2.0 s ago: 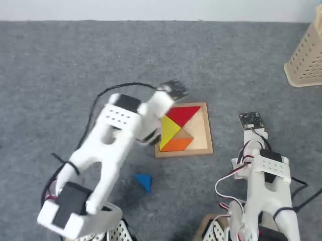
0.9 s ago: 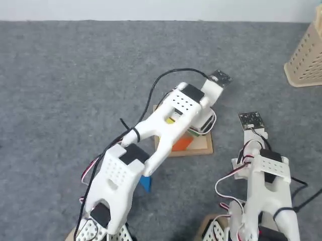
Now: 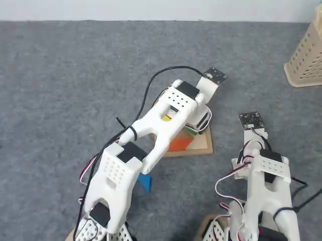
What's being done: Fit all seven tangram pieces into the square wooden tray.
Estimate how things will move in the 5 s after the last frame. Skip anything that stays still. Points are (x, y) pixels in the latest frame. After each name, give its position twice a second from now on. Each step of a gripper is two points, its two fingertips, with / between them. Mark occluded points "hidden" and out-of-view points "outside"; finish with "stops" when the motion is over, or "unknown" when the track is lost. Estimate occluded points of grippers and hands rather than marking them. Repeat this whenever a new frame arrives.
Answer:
purple triangle piece: hidden hidden hidden (115, 152) (112, 152) (101, 153) (100, 153) (100, 153) (97, 151) (95, 150) (123, 144)
left gripper: (187, 123)/(200, 132) (187, 123)/(203, 136) (173, 105)/(187, 115) (96, 97)/(111, 102) (95, 141)/(111, 146) (101, 146)/(118, 152) (88, 140)/(104, 144) (81, 150)/(98, 156) (84, 149)/(99, 154) (87, 148)/(100, 153) (117, 141)/(129, 147)

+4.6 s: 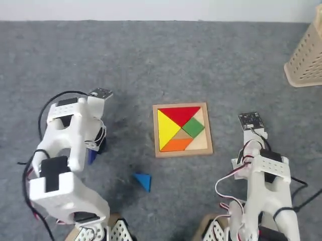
purple triangle piece: (94, 150) (130, 142) (166, 135) (189, 132) (193, 135) (196, 139) (197, 140) (198, 140) stops
left gripper: (88, 148)/(100, 153) (125, 140)/(136, 146) (161, 132)/(173, 138) (185, 128)/(197, 136) (190, 131)/(201, 139) (195, 135)/(206, 143) (195, 134)/(206, 143) (195, 134)/(207, 142) (195, 133)/(207, 142) (191, 130)/(203, 138) (198, 135)/(209, 143)

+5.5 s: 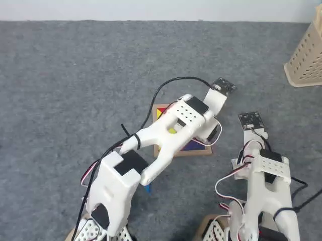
left gripper: (195, 134)/(207, 142) (178, 108)/(190, 115) (90, 123)/(102, 124) (59, 146)/(71, 144) (55, 154)/(66, 151) stops
right gripper: (245, 165)/(253, 164) (245, 165)/(253, 164) (219, 156)/(228, 152) (180, 161)/(190, 153) (144, 179)/(153, 168) (141, 182)/(151, 171) (138, 186)/(148, 175) (140, 185)/(146, 176) (146, 174)/(152, 166) (174, 135)/(181, 127) (188, 118)/(192, 108)

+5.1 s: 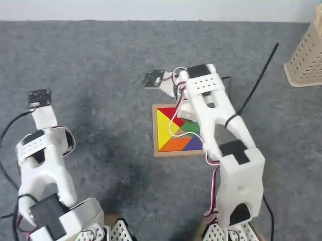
green square piece: (192, 128) (192, 128) (194, 125) (196, 123) (198, 121) (199, 119) hidden (199, 120) stops
purple triangle piece: (197, 142) (197, 142) (199, 140) (202, 137) (204, 135) stops
small blue triangle piece: hidden (185, 124) hidden hidden hidden (191, 109) (191, 109) hidden hidden (204, 109) (204, 109)
square wooden tray: (182, 130) (182, 130) (183, 128) (185, 126) (187, 124) stops
right gripper: (190, 114)/(194, 104) (185, 120)/(189, 111) (188, 119)/(194, 111) (191, 118)/(198, 111) (194, 114)/(203, 109) (192, 104)/(201, 99) (185, 112)/(194, 106) (191, 107)/(200, 102) (193, 104)/(202, 99) (198, 103)/(207, 99) (199, 104)/(207, 100)

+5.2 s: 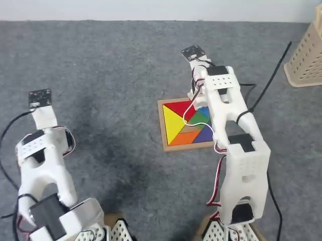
left gripper: (55, 153)/(67, 151) (65, 150)/(75, 148) (74, 147)/(84, 146) (82, 142)/(90, 142) (84, 145)/(91, 145) stops
right gripper: (199, 104)/(207, 100) (215, 120)/(223, 117) (230, 137)/(238, 135) (237, 160)/(245, 157) (240, 163)/(247, 161) stops

